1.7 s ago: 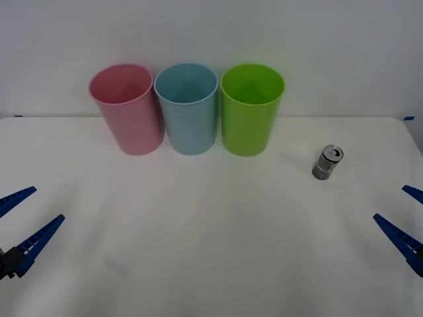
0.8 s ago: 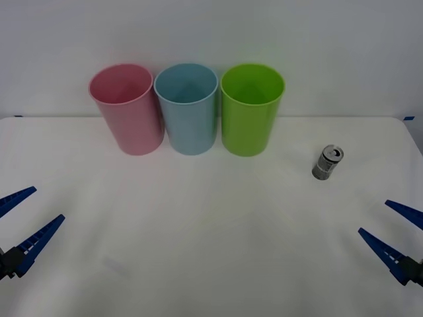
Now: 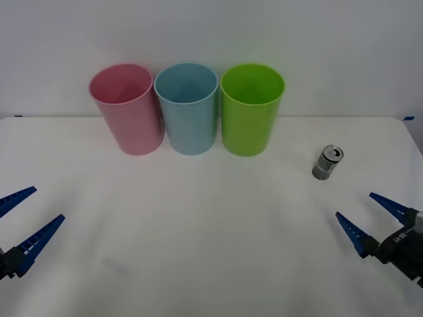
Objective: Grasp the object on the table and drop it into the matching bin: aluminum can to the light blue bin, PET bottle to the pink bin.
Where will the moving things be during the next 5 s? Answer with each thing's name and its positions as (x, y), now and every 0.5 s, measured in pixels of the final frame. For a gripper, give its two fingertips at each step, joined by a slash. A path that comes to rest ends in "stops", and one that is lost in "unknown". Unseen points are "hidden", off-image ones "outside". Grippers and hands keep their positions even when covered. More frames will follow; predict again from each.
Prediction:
silver and black aluminum can: (328, 162) (328, 162) (328, 162) (328, 162) (328, 162) (328, 162) (326, 162) (321, 162) (321, 164) (318, 166) (307, 161)
robot's right gripper: (341, 213)/(372, 195) (328, 198)/(359, 186) (319, 183)/(352, 175) (312, 173)/(344, 167) (305, 162)/(337, 158) (301, 159)/(332, 155) (305, 158)/(327, 155) (315, 156)/(317, 156) (314, 157)/(316, 157) (310, 161)/(312, 161) (297, 154)/(298, 153)

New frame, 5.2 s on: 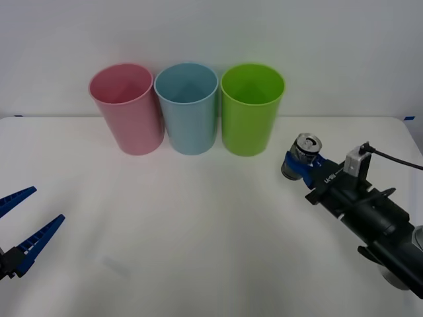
silver and black aluminum can: (301, 157) (285, 135) (264, 108) (234, 75) (208, 54) (191, 45) (186, 46) hidden hidden hidden hidden
robot's right gripper: (289, 147)/(291, 146) (271, 125)/(272, 124) (249, 96)/(251, 95) (218, 60)/(220, 59) (195, 42)/(197, 41) (181, 37)/(183, 37) (177, 39)/(179, 39) (166, 41)/(189, 37) (158, 43)/(196, 36) (166, 45)/(202, 37) (205, 70)/(239, 56)

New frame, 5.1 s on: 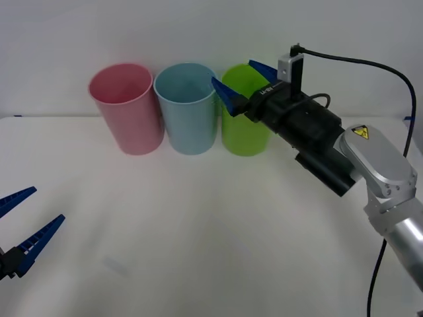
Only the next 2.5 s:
robot's right gripper: (212, 75)/(245, 61) (247, 108)/(278, 89) (275, 140)/(304, 119) (298, 170)/(329, 144) (321, 202)/(349, 172) (345, 228)/(373, 196)

